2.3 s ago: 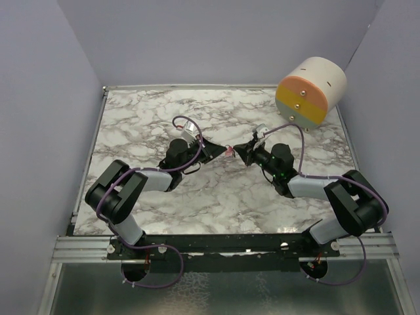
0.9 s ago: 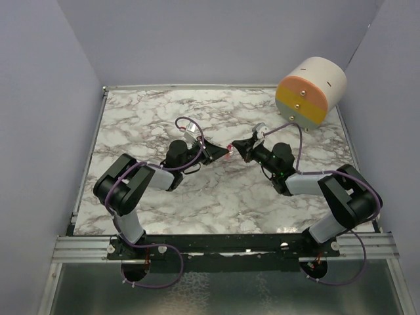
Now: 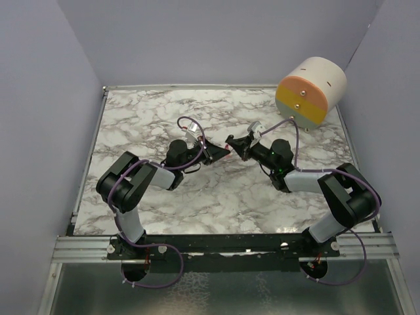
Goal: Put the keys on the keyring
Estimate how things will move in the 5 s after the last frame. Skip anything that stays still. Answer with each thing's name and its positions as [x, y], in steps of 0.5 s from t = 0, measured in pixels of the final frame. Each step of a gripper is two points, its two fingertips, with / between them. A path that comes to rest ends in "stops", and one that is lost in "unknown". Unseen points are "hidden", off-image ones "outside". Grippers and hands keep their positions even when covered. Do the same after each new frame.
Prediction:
keyring with pink strap: [227, 149] [222, 164] stops
small black-headed key: [230, 139] [234, 160] stops
robot's left gripper: [229, 150]/[229, 150] [220, 149]/[221, 148] [214, 148]/[216, 147] [209, 150]/[212, 149] [209, 146]/[213, 145] [224, 147]/[230, 146] [226, 156]/[232, 155] [225, 154]/[232, 153] stops
robot's right gripper: [227, 142]/[228, 141] [231, 142]/[232, 141] [230, 146]/[236, 142] [228, 155]/[234, 151] [232, 154]/[238, 151] [240, 143]/[260, 141] [255, 136]/[273, 136] stops

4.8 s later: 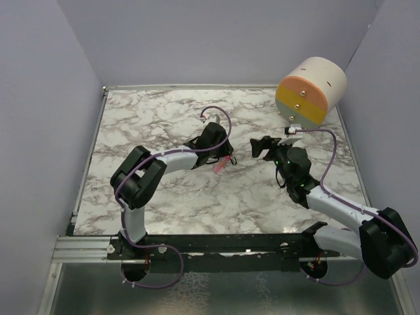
keyring with pink strap: [222, 164] [222, 164] [222, 164] [222, 163] [222, 160] [216, 159] [225, 152] [226, 152] [226, 153] [227, 157] [233, 151]
robot's left gripper: [225, 151]/[232, 149] [225, 154]/[232, 152] [227, 153]/[232, 152] [230, 151]/[231, 151] [231, 151]/[231, 151] [224, 155]/[224, 155] [220, 146]/[220, 146] [220, 147]/[220, 147] [220, 148]/[220, 148] [225, 152]/[225, 152] [228, 154]/[228, 154]
robot's right gripper: [252, 138]/[271, 138] [252, 138]/[271, 138] [252, 139]/[271, 138] [253, 138]/[271, 138] [253, 138]/[271, 138] [244, 140]/[261, 137] [231, 150]/[246, 143] [227, 157]/[239, 146] [225, 158]/[234, 147] [224, 157]/[232, 148] [229, 156]/[238, 148]

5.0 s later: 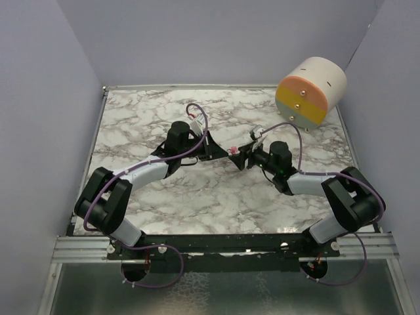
keyring with pink strap: [233, 151] [233, 152] [233, 152] [232, 152] [233, 150] [236, 153] [240, 160] [241, 160] [235, 161] [234, 161] hidden
small black-headed key: hidden hidden [236, 150] [236, 149] [236, 149] hidden [251, 167] [251, 167] hidden hidden hidden
robot's left gripper: [228, 154]/[228, 154] [229, 155]/[229, 155] [231, 159]/[231, 159] [233, 160]/[233, 160] [232, 158]/[232, 158] [226, 137]/[226, 137] [216, 141]/[217, 141] [211, 142]/[213, 142] [206, 141]/[208, 140] [200, 140]/[203, 139] [200, 141]/[202, 140]
robot's right gripper: [229, 155]/[238, 148] [233, 153]/[242, 145] [234, 152]/[243, 145] [234, 151]/[243, 143] [235, 150]/[246, 142] [240, 147]/[253, 141] [241, 140]/[256, 139] [236, 154]/[249, 149] [224, 164]/[237, 156] [227, 161]/[236, 156] [235, 153]/[236, 153]

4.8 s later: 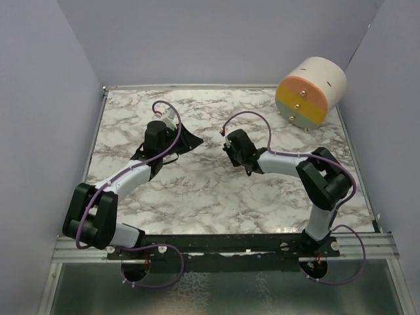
keyring with pink strap: hidden [238, 135] [236, 138] [233, 141] [230, 139] [227, 137] [227, 136] [228, 135] [230, 136] stops
small black-headed key: hidden [244, 152] [242, 154] [237, 156] [231, 157] [227, 156] [227, 153] [230, 152] [231, 153] stops
robot's left gripper: [200, 141]/[202, 140] [200, 142]/[203, 141] [200, 140]/[202, 139] [200, 140]/[202, 140] [203, 140]/[205, 139] [215, 145]/[217, 145] [223, 147]/[226, 147] [220, 149]/[226, 151] [218, 156]/[225, 161] [218, 151]/[225, 159] [228, 155]/[234, 163]
robot's right gripper: [233, 157]/[234, 156] [236, 128]/[237, 128] [233, 131]/[234, 130] [231, 131]/[232, 130] [230, 130]/[230, 129] [227, 127]/[227, 126] [226, 126]/[227, 125] [228, 125]/[229, 124] [229, 125]/[230, 125] [233, 125]/[233, 124] [233, 126]/[234, 125]

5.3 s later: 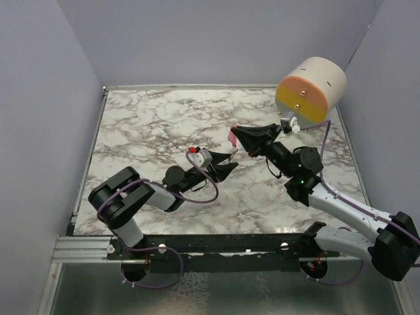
robot's left gripper: [233, 155]/[238, 162] [238, 155]/[240, 160] [239, 157]/[239, 158] [238, 156]/[239, 157] [239, 156]/[239, 157] [240, 155]/[241, 156] stops

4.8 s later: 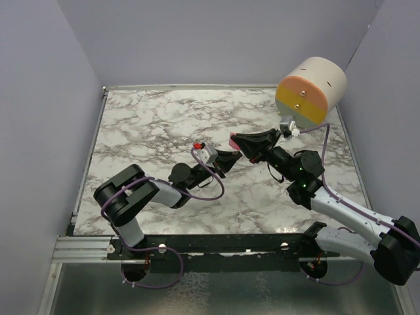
keyring with pink strap: [234, 144] [234, 144] [237, 147] [239, 149] [240, 149] [241, 151] [244, 154] [236, 157] [245, 172] [241, 173] [236, 173]
robot's left gripper: [241, 152]/[242, 153] [241, 153]/[241, 154] [236, 156]/[237, 156] [235, 154]/[236, 155] [234, 151]/[235, 152] [232, 150]/[233, 151] [235, 152]/[235, 153] [235, 152]/[236, 153] [234, 154]/[235, 155] stops
robot's right gripper: [232, 135]/[233, 134] [233, 137]/[233, 136] [238, 140]/[238, 140] [242, 141]/[242, 140] [243, 143]/[244, 142] [247, 145]/[248, 144] [252, 146]/[257, 144] [255, 139]/[263, 135] [239, 148]/[247, 143] [237, 155]/[244, 149] [233, 159]/[239, 154]

